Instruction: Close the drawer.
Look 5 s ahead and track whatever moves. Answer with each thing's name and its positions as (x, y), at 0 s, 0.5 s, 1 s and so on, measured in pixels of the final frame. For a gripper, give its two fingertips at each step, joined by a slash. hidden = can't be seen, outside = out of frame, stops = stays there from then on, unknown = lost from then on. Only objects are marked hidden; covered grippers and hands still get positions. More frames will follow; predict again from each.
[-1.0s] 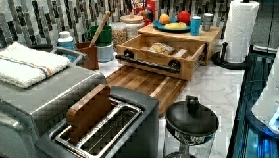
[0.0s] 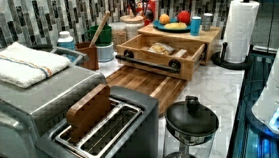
wooden drawer with black handle: (161, 55) (161, 55) (161, 55) (161, 55) (161, 55) (161, 55) (163, 53) (167, 50) (174, 44) (178, 41) (178, 41)
black robot gripper: (134, 15)/(146, 10) (124, 25)/(142, 21) (116, 39)/(126, 36) (124, 55)/(129, 53) (133, 68)/(134, 67) (143, 76)/(144, 74) (147, 75)/(149, 74) (151, 71)/(153, 70) (159, 62)/(160, 61) (165, 55)/(166, 54) (165, 54)/(167, 53)

